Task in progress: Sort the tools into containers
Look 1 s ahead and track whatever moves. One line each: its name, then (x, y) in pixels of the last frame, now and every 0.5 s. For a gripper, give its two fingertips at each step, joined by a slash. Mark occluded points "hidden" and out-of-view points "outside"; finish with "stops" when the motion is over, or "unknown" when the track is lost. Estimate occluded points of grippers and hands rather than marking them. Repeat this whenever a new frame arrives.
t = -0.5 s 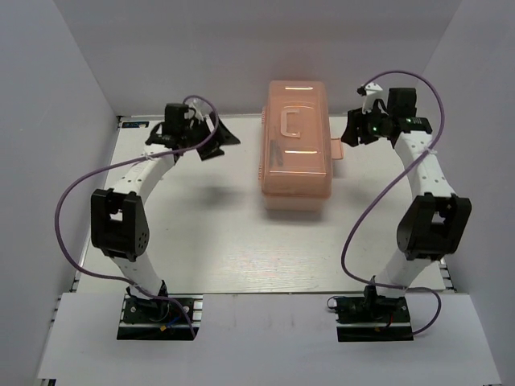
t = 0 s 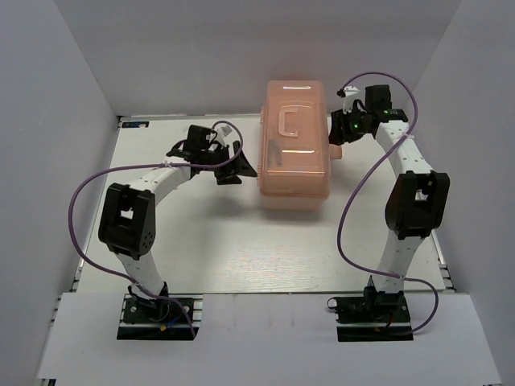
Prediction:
robot's left gripper: (242, 182)/(256, 175) (256, 188)/(270, 183) (223, 183)/(244, 178)
robot's right gripper: (327, 141)/(337, 138) (332, 143)/(343, 139) (345, 149)/(370, 142)

